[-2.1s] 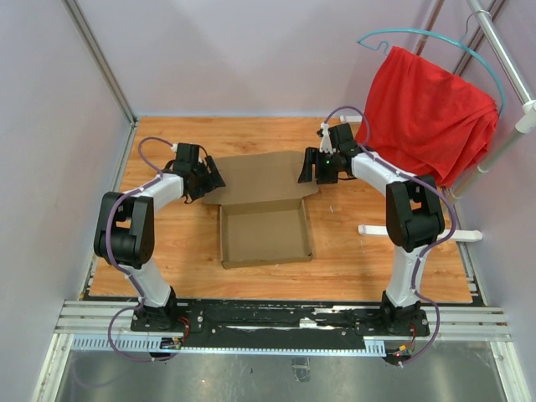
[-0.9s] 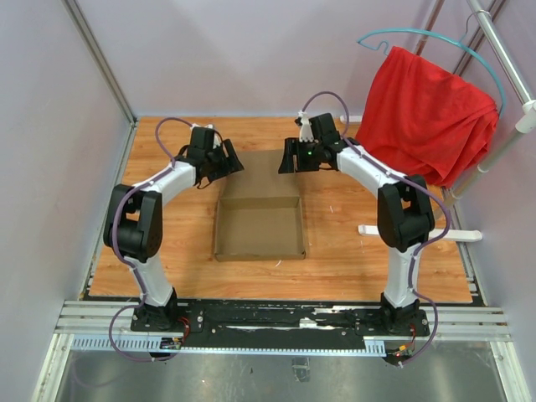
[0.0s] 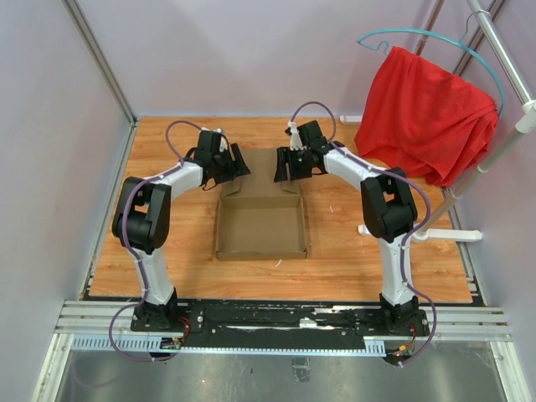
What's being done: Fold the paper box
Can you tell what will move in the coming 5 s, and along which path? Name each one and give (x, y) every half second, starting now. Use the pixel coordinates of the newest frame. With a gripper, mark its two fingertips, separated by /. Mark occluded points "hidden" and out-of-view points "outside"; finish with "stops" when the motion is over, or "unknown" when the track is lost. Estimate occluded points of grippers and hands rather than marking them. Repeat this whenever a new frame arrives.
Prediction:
brown cardboard box: (261, 204) (263, 207) (262, 207) (262, 207) (260, 205) (256, 202) (254, 202) (254, 202) (252, 205) (249, 208) (248, 209)
robot's left gripper: (234, 178)/(250, 172) (227, 177)/(245, 171) (214, 167)/(234, 161) (221, 161)/(240, 156) (228, 159)/(247, 155) (233, 163)/(251, 159) (234, 166)/(251, 161) stops
robot's right gripper: (275, 181)/(289, 180) (279, 180)/(295, 178) (290, 167)/(307, 165) (283, 169)/(298, 167) (280, 166)/(295, 164) (277, 170)/(291, 168) (275, 171)/(289, 169) (276, 167)/(291, 164) (267, 158)/(282, 155) (263, 169)/(277, 165) (270, 167)/(279, 164)

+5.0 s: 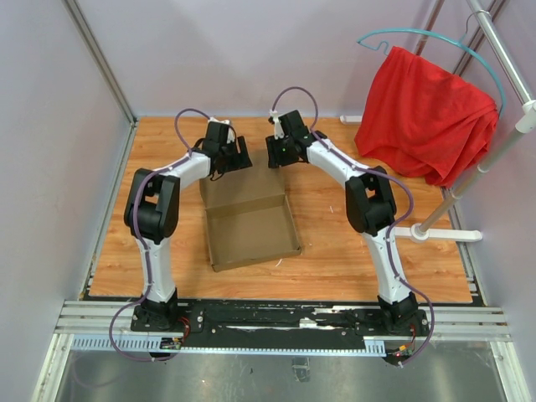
brown cardboard box: (248, 209) (248, 209) (248, 209) (259, 214) (272, 210) (276, 208) (275, 202) (275, 199) (275, 199) (275, 199) (278, 191)
robot's left gripper: (234, 168)/(251, 164) (219, 145)/(239, 140) (207, 157)/(228, 151) (201, 163)/(223, 157) (204, 159)/(227, 152) (210, 159)/(231, 153) (208, 139)/(229, 138) (208, 141)/(230, 143) (207, 148)/(224, 148) (220, 151)/(224, 151) (222, 150)/(222, 150)
robot's right gripper: (270, 166)/(279, 164) (276, 160)/(286, 158) (271, 157)/(283, 154) (276, 166)/(276, 166) (293, 158)/(294, 158) (309, 165)/(310, 165) (311, 160)/(312, 159) (317, 159)/(317, 159) (317, 160)/(317, 160) (319, 159)/(320, 159) (311, 164)/(322, 161)

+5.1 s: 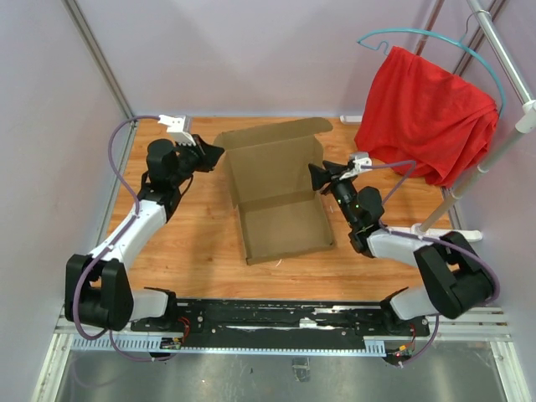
brown cardboard box: (278, 189) (280, 173) (281, 166) (275, 171) (276, 175) (277, 175) (272, 177) (264, 190) (270, 176) (279, 166) (286, 181)
robot's left gripper: (222, 148)/(222, 148) (230, 151)/(230, 151) (230, 140)/(230, 140) (234, 147)/(234, 147) (237, 155)/(237, 155) (238, 156)/(238, 156) (233, 148)/(234, 148) (227, 145)/(233, 148) (188, 143)/(207, 144) (186, 173)/(201, 168) (190, 165)/(204, 159)
robot's right gripper: (310, 163)/(322, 160) (307, 170)/(321, 166) (317, 157)/(334, 152) (313, 132)/(328, 121) (303, 138)/(314, 127) (289, 136)/(295, 126) (297, 133)/(298, 133) (296, 148)/(296, 148) (319, 159)/(320, 159) (330, 160)/(331, 160) (333, 139)/(333, 139)

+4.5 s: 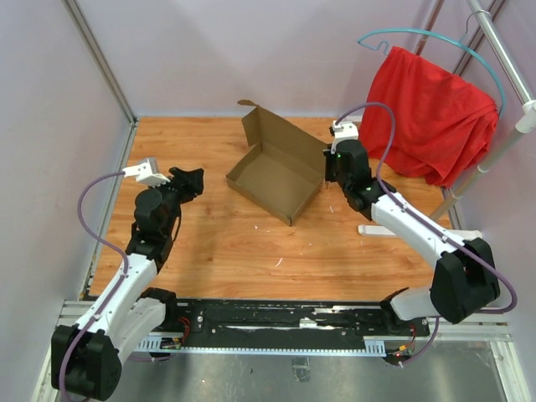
brown cardboard box: (279, 165) (285, 179) (304, 199) (315, 203) (289, 195) (266, 176) (260, 167) (267, 167) (267, 167) (264, 168) (261, 169)
robot's left gripper: (186, 174)/(200, 168) (190, 164)/(204, 159) (194, 170)/(207, 164) (196, 172)/(209, 167) (193, 171)/(206, 166) (203, 175)/(215, 170) (205, 174)/(217, 170) (195, 169)/(208, 165) (206, 160)/(221, 156) (212, 143)/(225, 140) (219, 139)/(219, 139)
robot's right gripper: (329, 161)/(330, 161) (333, 142)/(333, 141) (327, 143)/(327, 143) (319, 145)/(319, 145) (297, 143)/(298, 143) (305, 145)/(305, 145) (306, 159)/(307, 159) (313, 146)/(315, 145) (314, 148)/(315, 148) (310, 151)/(311, 151) (309, 154)/(310, 153)

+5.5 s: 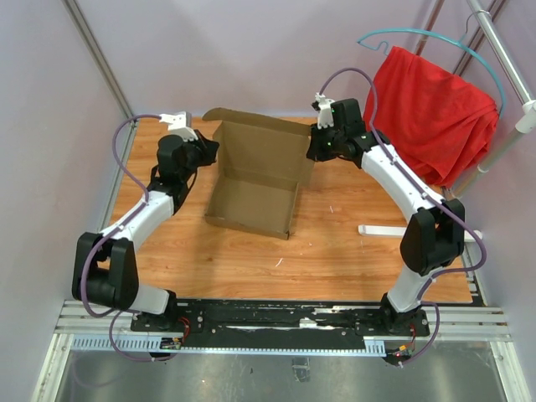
brown cardboard box: (258, 171) (256, 178) (252, 187) (249, 196) (247, 201) (245, 201) (260, 211) (277, 208) (282, 206) (283, 209) (284, 212)
robot's left gripper: (218, 143)/(218, 143) (216, 152)/(216, 152) (212, 164)/(212, 164) (209, 177)/(209, 177) (206, 190)/(206, 190) (208, 201)/(209, 201) (202, 205)/(211, 204) (189, 203)/(197, 201) (194, 191)/(203, 189) (216, 197)/(223, 196) (241, 193)/(247, 194)
robot's right gripper: (308, 155)/(309, 155) (302, 155)/(303, 155) (297, 163)/(297, 163) (291, 172)/(291, 172) (288, 182)/(289, 182) (288, 197)/(289, 197) (312, 205)/(313, 205) (317, 218)/(327, 218) (305, 234)/(328, 227) (328, 216)/(337, 214) (307, 202)/(311, 201)

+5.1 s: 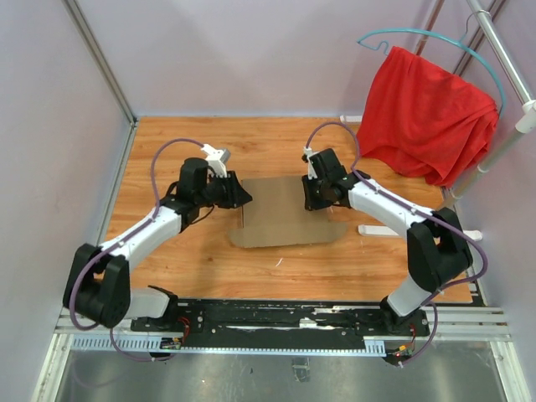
brown cardboard box: (284, 213) (281, 210) (280, 208) (280, 207) (278, 195) (277, 188) stops
robot's left gripper: (246, 197)/(252, 198) (249, 201)/(255, 201) (230, 185)/(246, 185) (235, 209)/(250, 208) (238, 196)/(252, 195) (222, 179)/(242, 176) (219, 205)/(240, 201) (225, 201)/(246, 199) (229, 207)/(249, 207) (234, 210)/(253, 210) (233, 209)/(252, 209)
robot's right gripper: (306, 207)/(310, 206) (302, 207)/(306, 206) (309, 189)/(330, 188) (304, 207)/(323, 207) (298, 201)/(317, 200) (301, 179)/(325, 179) (311, 197)/(337, 196) (306, 206)/(333, 202) (300, 213)/(325, 207) (294, 216)/(318, 210) (290, 217)/(315, 212)

